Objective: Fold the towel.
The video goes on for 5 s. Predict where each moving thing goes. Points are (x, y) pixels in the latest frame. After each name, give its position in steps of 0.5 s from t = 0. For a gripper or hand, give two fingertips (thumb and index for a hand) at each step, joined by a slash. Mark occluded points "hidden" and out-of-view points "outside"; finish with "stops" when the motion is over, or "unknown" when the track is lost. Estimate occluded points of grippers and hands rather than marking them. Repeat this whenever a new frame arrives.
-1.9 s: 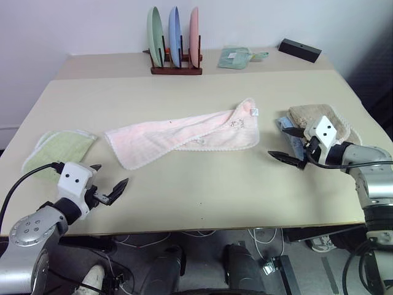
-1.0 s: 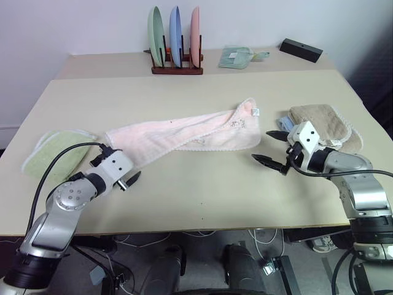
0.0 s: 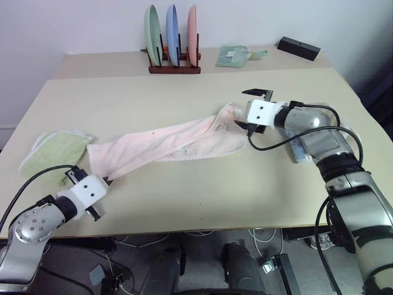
pink towel: (167, 143) (160, 147) (153, 152) (156, 153) (165, 153) (169, 152) (170, 151) (179, 146) (177, 148) (173, 121) (170, 88)
left gripper: (110, 178)/(113, 181) (116, 182)/(120, 184) (122, 196)/(125, 199) (124, 199)/(127, 201) (125, 185)/(128, 187) (126, 182)/(130, 185) (126, 184)/(130, 186) (113, 156)/(117, 159) (119, 165)/(123, 168) (105, 133)/(109, 137) (86, 89)/(89, 92)
right gripper: (241, 92)/(234, 121) (217, 100)/(216, 124) (212, 107)/(214, 118) (227, 122)/(229, 125) (244, 147)/(245, 150) (243, 134)/(244, 146) (244, 132)/(245, 138) (249, 116)/(250, 120) (244, 120)/(245, 138) (250, 94)/(250, 115) (260, 59)/(258, 79)

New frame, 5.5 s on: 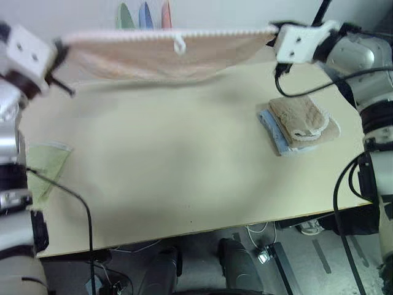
pink towel: (167, 54) (180, 142) (178, 160) (176, 158) (175, 155) (175, 155) (175, 155) (175, 155) (195, 154) (193, 157) (190, 157)
left gripper: (66, 44)/(69, 48) (90, 171)/(93, 174) (95, 166)/(98, 170) (100, 155)/(104, 158) (73, 142)/(99, 147) (83, 145)/(106, 155) (150, 163)/(165, 182) (170, 167)/(184, 188) (172, 167)/(186, 187) (179, 164)/(192, 184) (177, 164)/(191, 184)
right gripper: (269, 23)/(266, 44) (274, 145)/(272, 153) (254, 141)/(254, 148) (244, 132)/(243, 138) (246, 117)/(244, 131) (270, 128)/(255, 145) (251, 158)/(246, 163) (251, 148)/(252, 152) (270, 141)/(272, 145) (234, 150)/(236, 153) (218, 150)/(217, 154)

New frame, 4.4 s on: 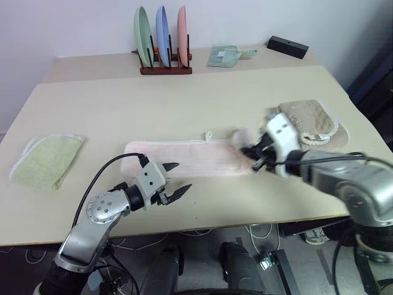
pink towel: (193, 157) (190, 157) (190, 157) (190, 157) (190, 157) (190, 157) (165, 148) (171, 149) (183, 155) (186, 155) (186, 155)
left gripper: (179, 163)/(192, 184) (179, 165)/(192, 185) (172, 161)/(187, 179) (150, 170)/(170, 180) (136, 174)/(152, 169) (132, 169)/(139, 162) (108, 136)/(110, 132) (164, 139)/(167, 140) (209, 159)/(212, 161) (198, 157)/(210, 169) (176, 145)/(180, 150)
right gripper: (240, 148)/(242, 151) (212, 158)/(214, 160) (241, 119)/(230, 128) (216, 154)/(216, 156) (213, 140)/(207, 162) (212, 136)/(204, 166) (215, 135)/(205, 165) (220, 134)/(209, 161) (226, 132)/(215, 159) (230, 136)/(223, 153) (207, 136)/(206, 140)

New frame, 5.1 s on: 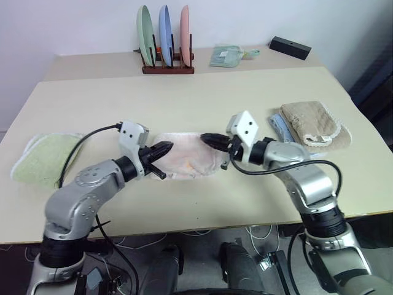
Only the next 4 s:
pink towel: (186, 155) (185, 158) (187, 157) (195, 157) (201, 153) (92, 114) (45, 145) (40, 155) (38, 156)
left gripper: (171, 143)/(173, 144) (180, 156)/(182, 158) (161, 157)/(164, 154) (176, 159)/(183, 153) (185, 157)/(188, 153) (81, 119)/(83, 115) (39, 158)/(40, 154) outside (107, 143)/(136, 152)
right gripper: (201, 135)/(201, 138) (195, 159)/(195, 162) (203, 142)/(195, 163) (205, 133)/(194, 163) (206, 132)/(194, 162) (206, 130)/(194, 161) (204, 131)/(194, 161) (211, 129)/(202, 159) (247, 125)/(231, 145)
human hand: outside outside outside outside outside (367, 95)/(372, 101) (354, 90)/(358, 94) (350, 88)/(353, 92) (347, 85)/(350, 89)

